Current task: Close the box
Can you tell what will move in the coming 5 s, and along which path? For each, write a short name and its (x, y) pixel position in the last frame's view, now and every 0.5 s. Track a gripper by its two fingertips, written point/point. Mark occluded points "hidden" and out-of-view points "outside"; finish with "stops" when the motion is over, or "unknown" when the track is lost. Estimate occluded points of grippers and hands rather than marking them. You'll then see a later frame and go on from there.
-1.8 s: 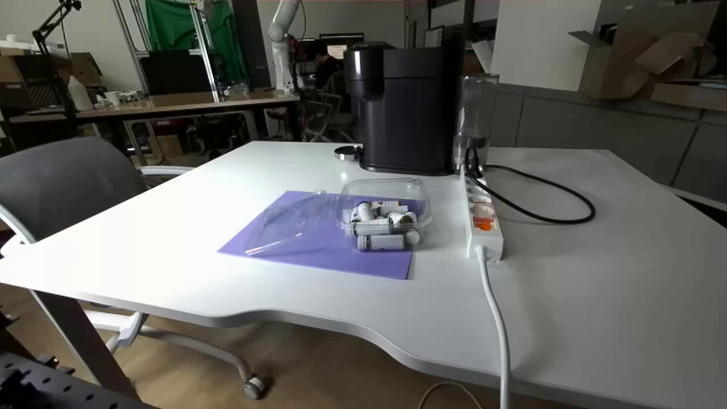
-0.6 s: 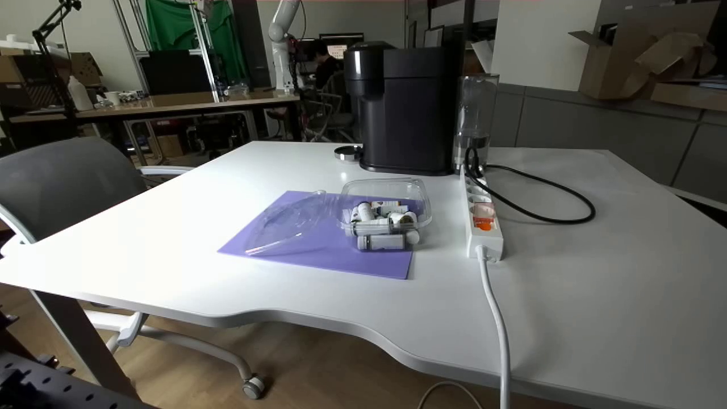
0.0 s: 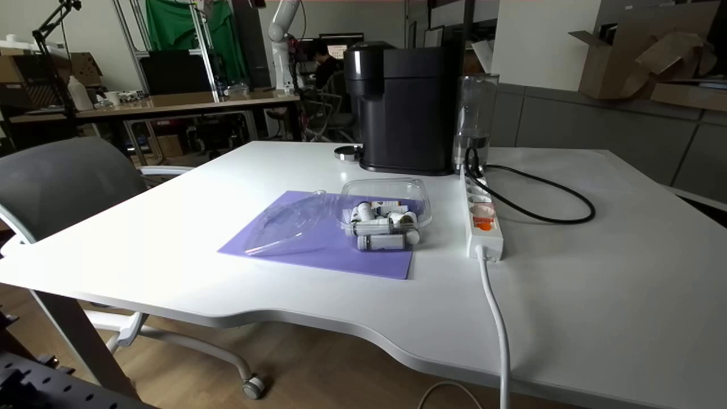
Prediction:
gripper: outside/(263, 6) (316, 76)/(261, 95) (291, 96)/(239, 113) (277, 137)/(227, 152) (281, 185)/(231, 201) (281, 207)/(228, 227) (289, 202)/(236, 225) (298, 205)/(247, 233) (311, 219)/(261, 254) (336, 213)/(293, 254) (334, 202)/(301, 243)

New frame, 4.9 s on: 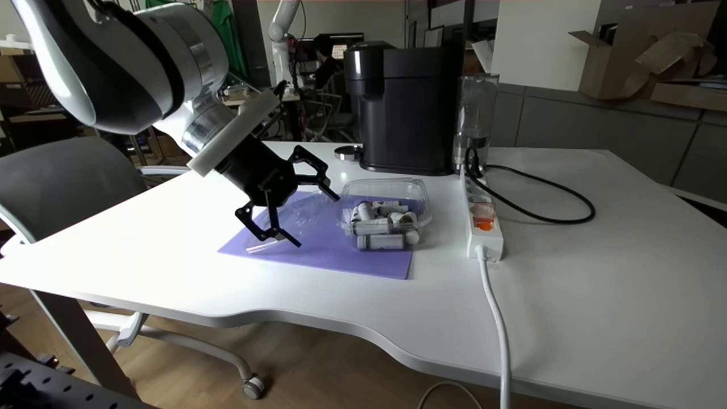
clear plastic box with hinged lid: (344, 217) (341, 214) (344, 212) (347, 210) (353, 209) (357, 208) stops
gripper: (336, 202)/(301, 243) (320, 205)/(292, 247) (307, 194)/(287, 237) (304, 182)/(284, 227) (308, 169)/(290, 213) (309, 167)/(294, 211) (297, 179)/(280, 216) (293, 176)/(276, 211) (289, 170)/(271, 205) (293, 138)/(278, 177) (295, 111)/(284, 155)

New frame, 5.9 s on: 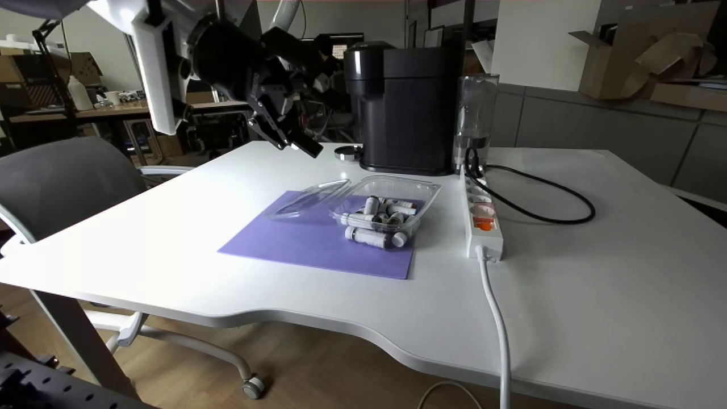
gripper: (341, 109)/(319, 151) (358, 139)/(320, 182) (357, 148)/(318, 189) (358, 144)/(321, 186) (334, 142)/(306, 186) (319, 162)/(297, 204) (302, 170)/(279, 211) (299, 178)/(277, 220) (310, 175)/(295, 218) (311, 171)/(305, 213) (303, 155)/(303, 198)

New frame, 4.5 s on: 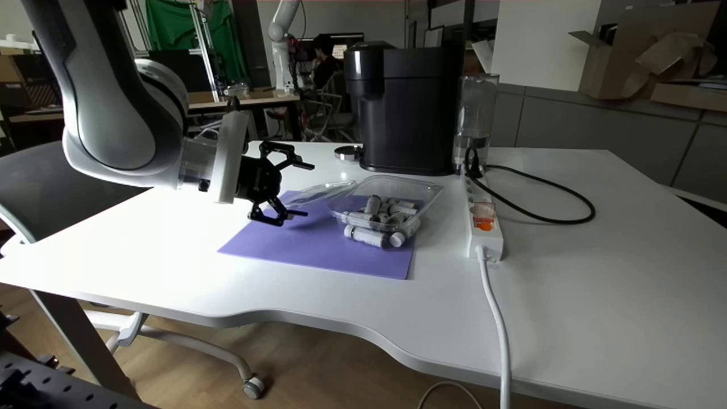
clear plastic box with hinged lid: (361, 207) (360, 204) (361, 201) (362, 197) (364, 190) (365, 186) (366, 182) (372, 180) (379, 184) (385, 199) (389, 208)
gripper: (311, 171)/(305, 213) (304, 156)/(303, 199) (302, 151)/(301, 192) (310, 141)/(309, 177) (310, 133)/(312, 164) (308, 124)/(312, 151) (309, 103)/(315, 131) (325, 92)/(333, 122) (351, 85)/(360, 117) (392, 103)/(398, 134) (438, 160)/(424, 177)

